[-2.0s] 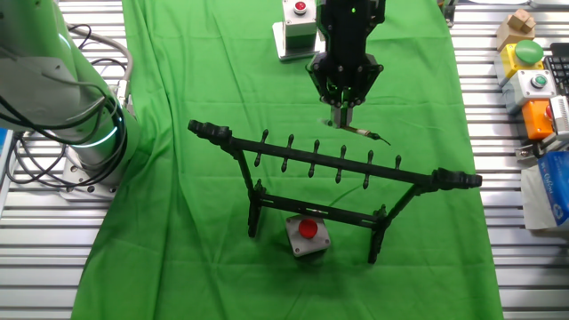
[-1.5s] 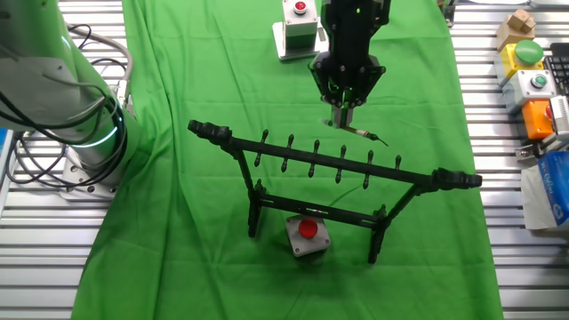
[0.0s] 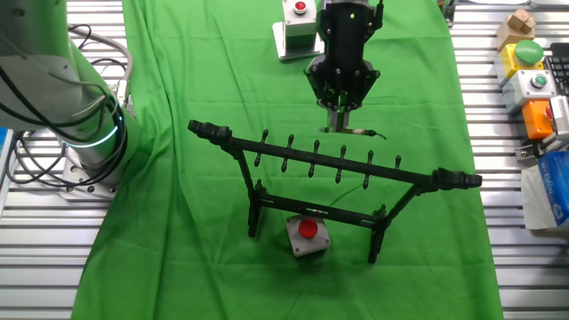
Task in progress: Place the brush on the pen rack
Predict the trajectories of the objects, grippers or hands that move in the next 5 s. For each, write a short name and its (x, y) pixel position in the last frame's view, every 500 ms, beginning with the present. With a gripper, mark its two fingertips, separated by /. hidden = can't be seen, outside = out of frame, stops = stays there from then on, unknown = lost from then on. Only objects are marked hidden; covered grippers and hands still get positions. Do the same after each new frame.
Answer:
calligraphy brush: (348, 131) (345, 136) (341, 142) (339, 146) (339, 148) (341, 153) (341, 155) (341, 155) (350, 166) (373, 193) (364, 190)
gripper: (337, 130)/(340, 130) (334, 135)/(337, 135) (332, 140)/(335, 140) (330, 144)/(333, 145) (328, 145)/(332, 146) (330, 149)/(334, 149) (332, 152)/(335, 152) (332, 152)/(335, 152) (332, 152)/(335, 152) (325, 152)/(342, 152) (319, 149)/(352, 149)

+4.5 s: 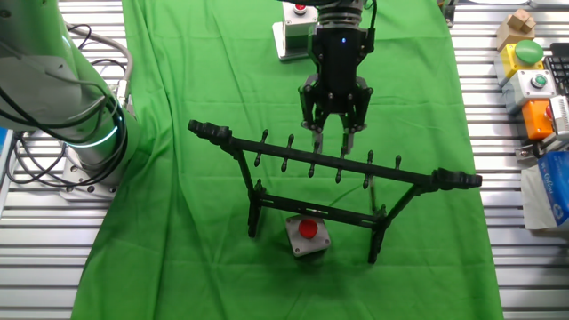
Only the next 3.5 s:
calligraphy brush: (373, 193) (364, 190) (355, 187) (350, 185) (354, 187) (358, 189) (354, 188) (353, 187)
gripper: (324, 151)/(343, 152) (320, 148)/(353, 148) (331, 145)/(354, 146) (345, 142)/(351, 143) (355, 137)/(355, 137) (364, 129)/(364, 129) (378, 116)/(378, 116) (382, 116)/(382, 116)

